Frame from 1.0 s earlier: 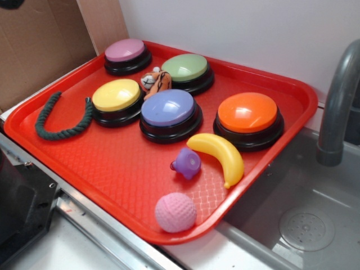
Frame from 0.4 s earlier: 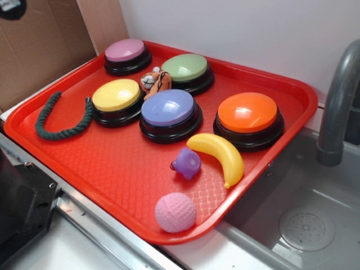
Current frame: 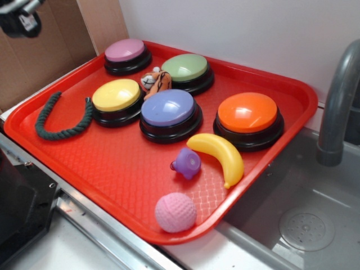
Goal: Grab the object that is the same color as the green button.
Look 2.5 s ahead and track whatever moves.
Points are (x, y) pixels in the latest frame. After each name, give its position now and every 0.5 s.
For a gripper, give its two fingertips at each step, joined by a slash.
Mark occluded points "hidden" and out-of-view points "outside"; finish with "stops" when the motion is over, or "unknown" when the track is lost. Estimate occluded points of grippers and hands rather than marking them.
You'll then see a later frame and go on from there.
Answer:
robot's right gripper: outside/(31, 33) outside/(40, 67) (11, 105)/(51, 97) (28, 119)/(66, 110) (40, 119)/(66, 112) (45, 118)/(58, 115)

